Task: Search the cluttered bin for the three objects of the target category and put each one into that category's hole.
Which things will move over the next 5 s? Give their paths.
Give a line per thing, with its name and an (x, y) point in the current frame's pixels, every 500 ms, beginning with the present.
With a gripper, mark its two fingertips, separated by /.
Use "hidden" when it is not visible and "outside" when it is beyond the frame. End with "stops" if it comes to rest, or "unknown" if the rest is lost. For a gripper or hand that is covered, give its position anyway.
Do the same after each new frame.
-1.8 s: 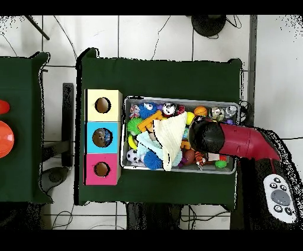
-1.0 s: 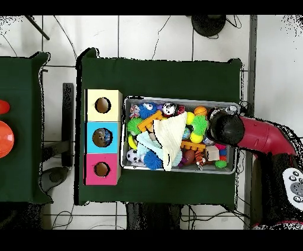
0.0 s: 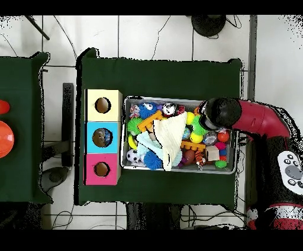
robot gripper: (203, 110)/(203, 125) (203, 109)/(203, 125) (198, 110)/(198, 125) (195, 111)/(195, 125) (193, 111)/(193, 124) (194, 110)/(194, 124) (196, 109)/(196, 123) (196, 114)/(196, 128) (197, 120)/(197, 133) (198, 123)/(198, 136) (200, 124)/(200, 137)

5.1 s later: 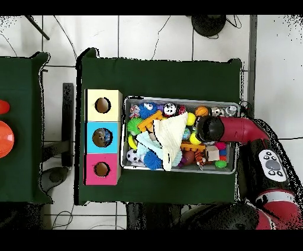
cream cloth: (170, 137) (170, 137) (170, 137) (169, 139) (167, 141) (167, 142) (168, 140) stops
yellow ball: (190, 119) (189, 119) (189, 120) (190, 122) (192, 124) (193, 126) (196, 127) (197, 128) (198, 129) stops
yellow ball: (196, 138) (196, 139) (196, 140) (191, 148) (188, 152) hidden hidden (190, 151) stops
robot gripper: (200, 124)/(200, 137) (201, 124)/(201, 137) (198, 124)/(198, 137) (187, 129)/(187, 143) (180, 135)/(180, 148) (180, 136)/(180, 149) (184, 132)/(184, 146) (190, 130)/(190, 144) (194, 131)/(194, 145) (196, 135)/(196, 148) (198, 133)/(198, 147)

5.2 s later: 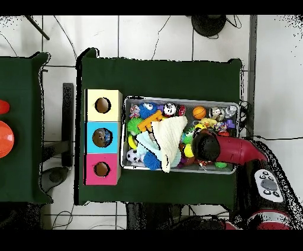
robot gripper: (199, 133)/(199, 146) (203, 129)/(203, 142) (207, 127)/(207, 140) (210, 130)/(210, 143) (209, 132)/(209, 146) (208, 134)/(208, 147) stops

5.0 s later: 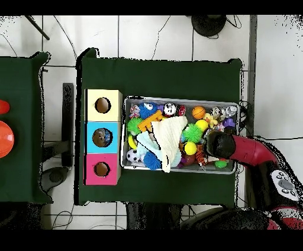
small orange basketball: (198, 112) (197, 112) (197, 112) (197, 112) (199, 111) (201, 111) (200, 111) (197, 112) (191, 112) stops
robot gripper: (210, 135)/(210, 146) (204, 133)/(204, 145) (200, 133)/(200, 146) (200, 133)/(200, 146) (202, 132)/(202, 145) (204, 131)/(204, 144) (204, 131)/(204, 144) (202, 132)/(202, 145) stops

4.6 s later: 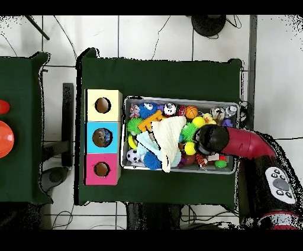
robot gripper: (199, 134)/(199, 147) (202, 134)/(202, 147) (204, 134)/(204, 147) (205, 135)/(205, 148) (204, 135)/(204, 149) (204, 135)/(205, 149) (205, 135)/(206, 148) (205, 135)/(207, 148) stops

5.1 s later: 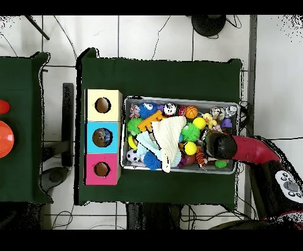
robot gripper: (205, 135)/(208, 147) (206, 136)/(208, 146) (206, 137)/(208, 145) (206, 138)/(208, 144) (206, 138)/(208, 144) (207, 138)/(208, 144) (207, 138)/(208, 144) (208, 137)/(210, 144) (212, 137)/(213, 143) stops

